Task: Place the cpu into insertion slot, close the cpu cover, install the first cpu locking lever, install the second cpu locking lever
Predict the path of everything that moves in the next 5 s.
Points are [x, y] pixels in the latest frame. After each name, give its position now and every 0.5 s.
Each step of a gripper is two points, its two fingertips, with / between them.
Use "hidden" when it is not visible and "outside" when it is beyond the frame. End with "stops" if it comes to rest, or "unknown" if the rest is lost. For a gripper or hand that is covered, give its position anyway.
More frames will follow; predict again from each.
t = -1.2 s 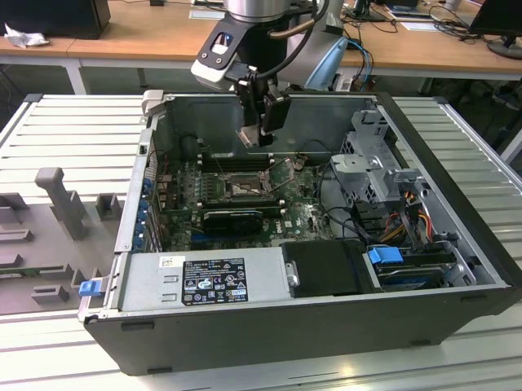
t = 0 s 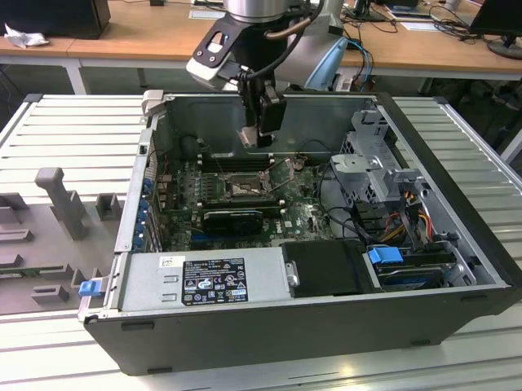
silver CPU chip: [254, 137] [254, 141] [253, 145] [253, 148] [252, 152] [252, 154] [252, 157] [251, 159] stops
gripper: [263, 147]/[254, 129] [262, 149]/[256, 131] [259, 154]/[254, 136] [256, 160]/[252, 143] [256, 163]/[252, 145] [256, 166]/[251, 149] [256, 168]/[251, 151] [255, 170]/[251, 152] stops

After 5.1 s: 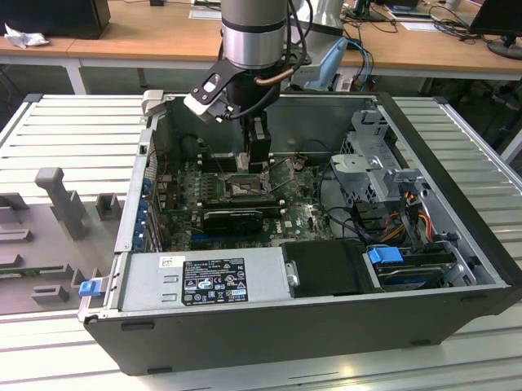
silver CPU chip: [251, 162] [251, 164] [251, 166] [250, 168] [250, 170] [250, 173] [250, 173] [250, 174] stops
gripper: [255, 173]/[251, 156] [255, 174]/[251, 157] [254, 177]/[251, 160] [254, 179]/[251, 162] [254, 182]/[251, 165] [253, 184]/[250, 166] [253, 184]/[250, 167] stops

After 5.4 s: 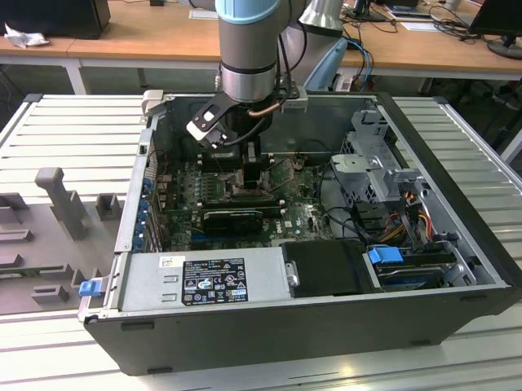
metal CPU socket cover: [278, 175] [271, 174] [267, 173] stops

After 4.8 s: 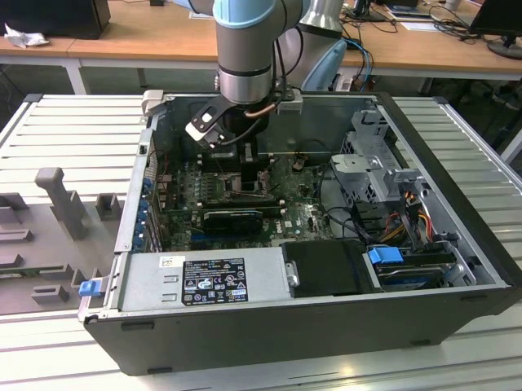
gripper: [248, 191]/[246, 173] [248, 186]/[246, 175] [247, 182]/[247, 182] [247, 181]/[247, 181] [247, 181]/[247, 181] [247, 180]/[247, 179] stops

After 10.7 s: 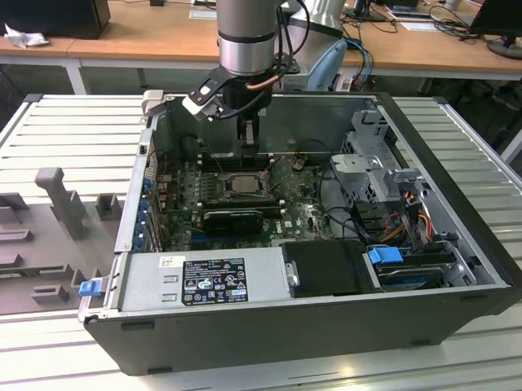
gripper: [248, 166]/[248, 166] [248, 166]/[248, 166] [248, 165]/[248, 165] [248, 165]/[248, 164] [248, 162]/[248, 161] [249, 158]/[249, 158] [249, 158]/[249, 157] [256, 158]/[256, 158] [264, 158]/[264, 158] [271, 158]/[271, 158] [276, 158]/[276, 158]

